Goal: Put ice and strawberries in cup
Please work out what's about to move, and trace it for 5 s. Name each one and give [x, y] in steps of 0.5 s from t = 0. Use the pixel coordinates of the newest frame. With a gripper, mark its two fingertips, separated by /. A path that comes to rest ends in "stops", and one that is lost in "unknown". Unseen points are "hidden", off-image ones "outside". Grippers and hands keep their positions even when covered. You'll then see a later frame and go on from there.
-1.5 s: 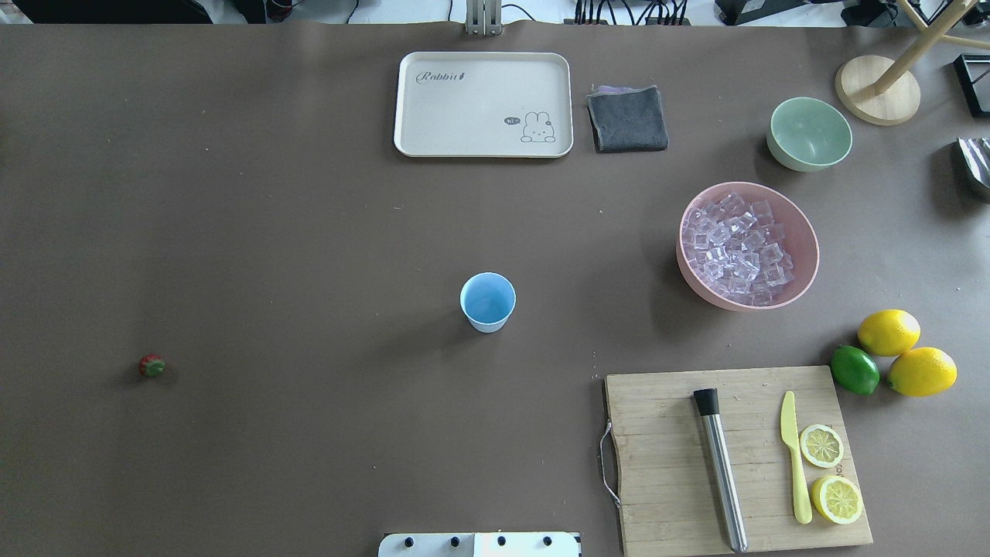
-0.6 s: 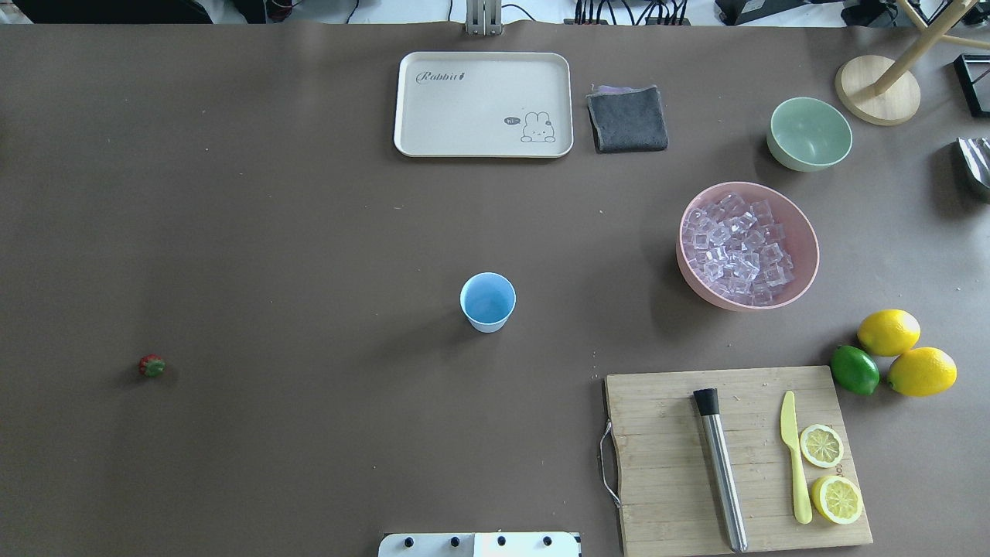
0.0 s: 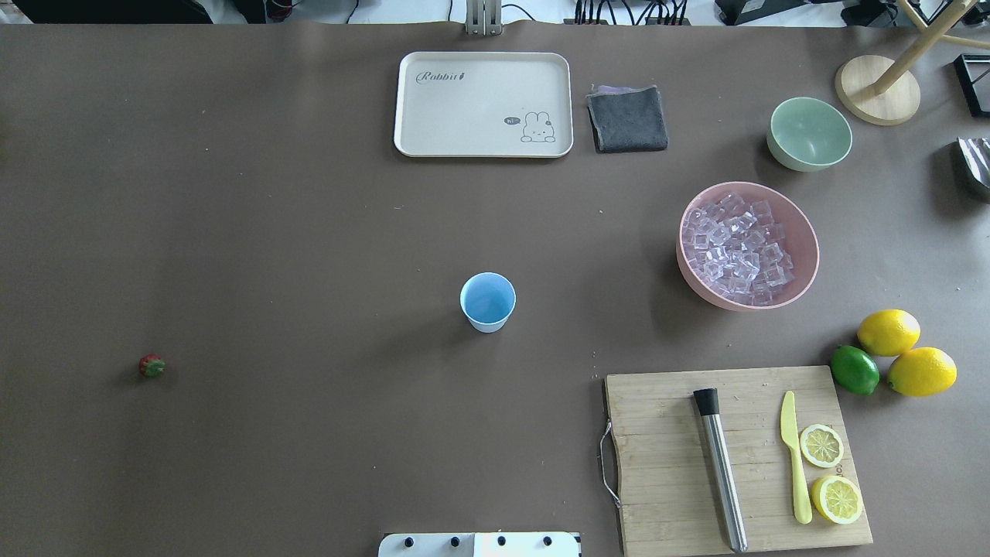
clear ice cube: [747, 277] [747, 277] [747, 277] [747, 277] [747, 277] [747, 277] [747, 277] [741, 271] [735, 245] [703, 227] [593, 247]
robot's right gripper: outside outside [971, 218]/outside [830, 225]/[891, 228] [739, 265]/[799, 267] [733, 277]/[782, 277] [742, 281]/[765, 279] [735, 275]/[756, 272] [745, 258]/[759, 256] [700, 221]/[716, 221] [561, 241]/[577, 244]

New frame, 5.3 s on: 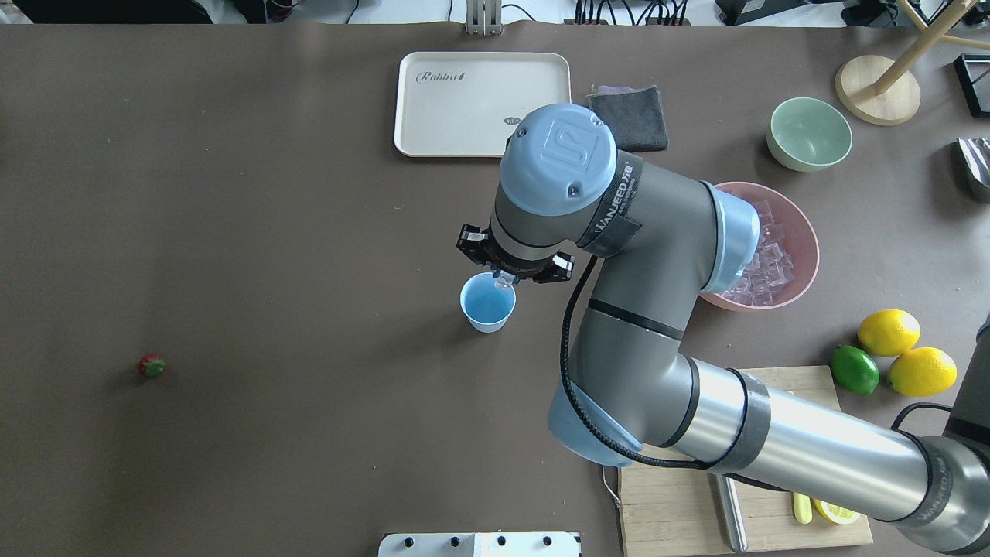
clear ice cube: [504, 280] [499, 287] [493, 295] [490, 300] stops
robot's right gripper: [501, 273]/[517, 277] [486, 294]/[501, 298] [489, 289]/[504, 293] [487, 287]/[501, 291] [475, 278]/[517, 289] [534, 236]/[596, 246] [649, 224]/[709, 225] [721, 222]/[779, 217] [744, 233]/[792, 228] [741, 243]/[775, 240] [744, 248]/[769, 242]

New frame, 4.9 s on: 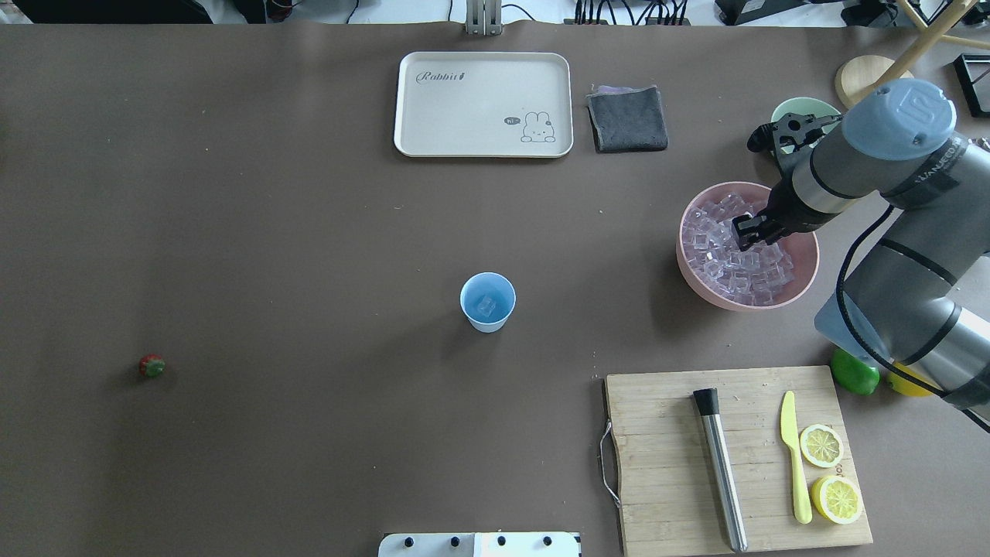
clear ice cube: [752, 248] [754, 247] [755, 246] [756, 246] [755, 235] [723, 217] [619, 231] [497, 281] [490, 303] stops
robot's right gripper: [742, 249]/[769, 242] [754, 244]/[777, 236] [753, 244]/[775, 236] [749, 249]/[770, 242] [752, 238]/[767, 234] [707, 214]/[723, 213] [573, 244]/[589, 248] [487, 281]/[503, 286] [481, 291]/[500, 297] [484, 271]/[544, 284] [582, 227]/[645, 229]

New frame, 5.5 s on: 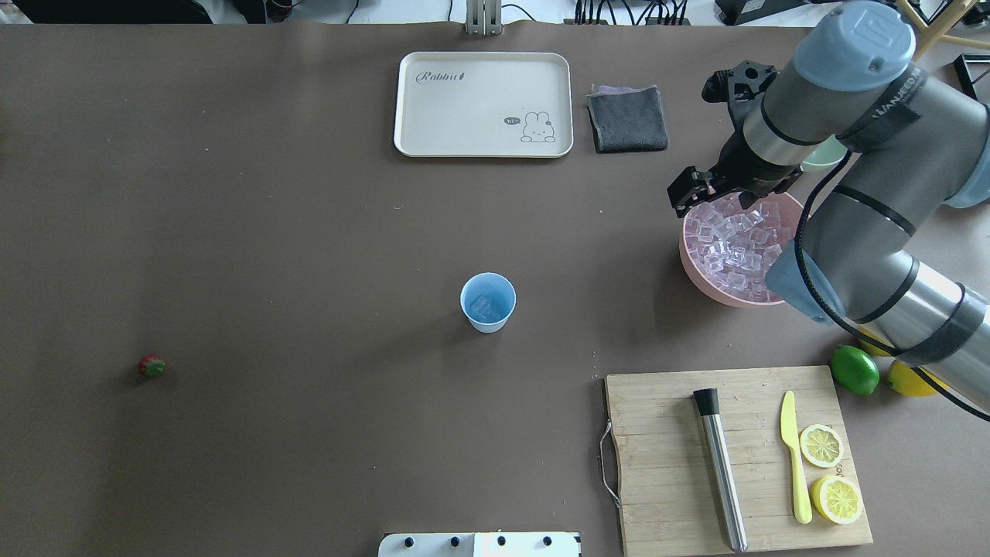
clear ice cube: [721, 235] [721, 235] [721, 235] [721, 235] [721, 237] [722, 239] [724, 234] [727, 220] [684, 211] [637, 207] hidden
robot's right gripper: [684, 216]/[743, 207] [715, 226]/[772, 215] [718, 232]/[768, 222] [711, 242]/[758, 233] [715, 243]/[751, 237] [713, 243]/[745, 237] [718, 240]/[734, 238] [721, 223]/[737, 221] [687, 203]/[704, 203] [557, 237]/[574, 242] [484, 278]/[501, 285]

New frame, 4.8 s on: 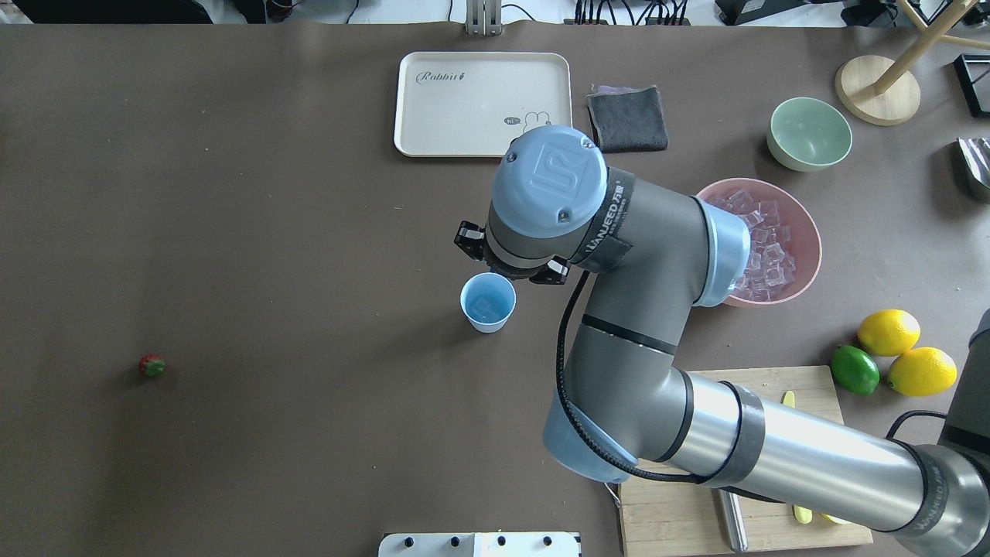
robot's left gripper: outside outside outside outside outside/[0, 213] [78, 247]/[129, 258] [140, 297]/[191, 309] [143, 323]/[194, 338] [129, 347]/[181, 364] [137, 352]/[179, 366] [137, 353]/[179, 366]
robot's right gripper: [501, 266]/[518, 273] [481, 282]/[498, 288] [474, 265]/[524, 281] [582, 215]/[647, 222] [765, 187]/[828, 175] [983, 217]/outside outside stops

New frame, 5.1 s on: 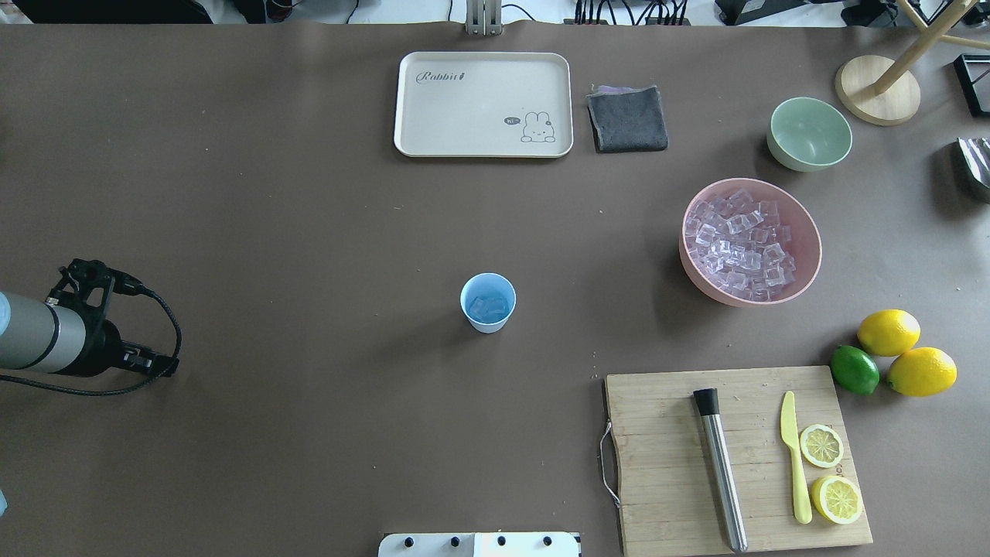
red strawberry: hidden hidden [198, 351] [351, 306] [439, 295] [461, 288] [478, 282] [480, 310] stops
robot's left gripper: [138, 353]/[178, 366] [151, 357]/[171, 364] [198, 342]/[216, 348] [347, 298]/[366, 298] [439, 292]/[459, 290] [465, 283]/[486, 280] [476, 275]/[496, 270] [455, 276]/[510, 264] [445, 273]/[501, 262] [327, 235]/[377, 230] [116, 194]/[162, 205]

